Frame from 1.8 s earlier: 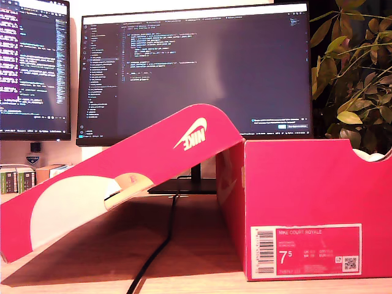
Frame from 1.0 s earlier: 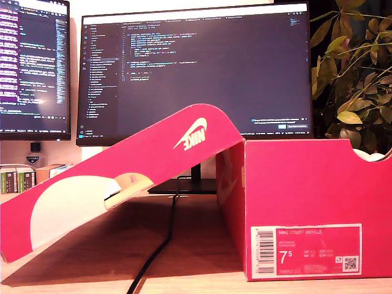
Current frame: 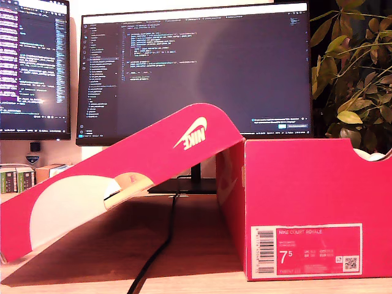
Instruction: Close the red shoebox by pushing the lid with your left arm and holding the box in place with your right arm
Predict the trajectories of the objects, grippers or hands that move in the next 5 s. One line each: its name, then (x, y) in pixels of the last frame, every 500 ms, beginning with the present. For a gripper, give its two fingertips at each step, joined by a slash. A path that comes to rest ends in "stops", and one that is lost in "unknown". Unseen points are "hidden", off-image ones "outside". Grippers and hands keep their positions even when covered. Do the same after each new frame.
red Nike shoebox: (265, 200) (265, 200) (265, 200) (265, 200) (261, 200) (255, 196) (253, 186) (251, 177) (254, 174) (261, 177) (268, 179)
left gripper: outside outside outside (42, 207)/(45, 203) (41, 212)/(45, 208) (40, 201)/(44, 198) (66, 142)/(70, 139) (92, 83)/(95, 79) outside outside outside
right gripper: outside outside outside (381, 178)/(386, 180) (376, 185)/(380, 187) (372, 184)/(377, 186) (364, 183)/(369, 184) (357, 181)/(362, 183) outside outside outside

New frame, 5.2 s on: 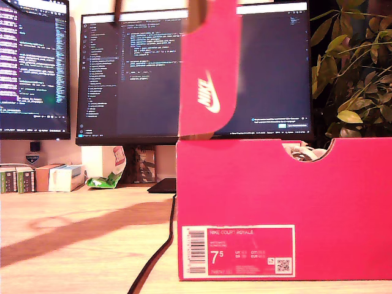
red Nike shoebox: (271, 180) (277, 192) (283, 204) (285, 208) stops
left gripper: outside outside (189, 48)/(192, 42) (186, 52)/(189, 47) (176, 59)/(179, 54) (141, 60)/(144, 55) (102, 43)/(105, 39) outside (37, 26)/(40, 22) (28, 37)/(31, 33) (17, 36)/(20, 31)
right gripper: outside outside (325, 112)/(330, 115) (324, 135)/(329, 137) (325, 127)/(330, 128) (333, 79)/(337, 81) (350, 29)/(354, 31) outside outside outside outside

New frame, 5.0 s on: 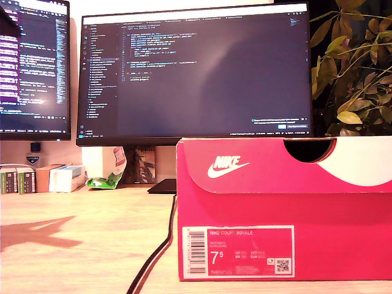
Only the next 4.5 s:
left gripper: (17, 36)/(20, 31) (12, 73)/(15, 67) (16, 84)/(19, 79) (11, 92)/(14, 88) outside (1, 156)/(2, 153) outside outside outside outside

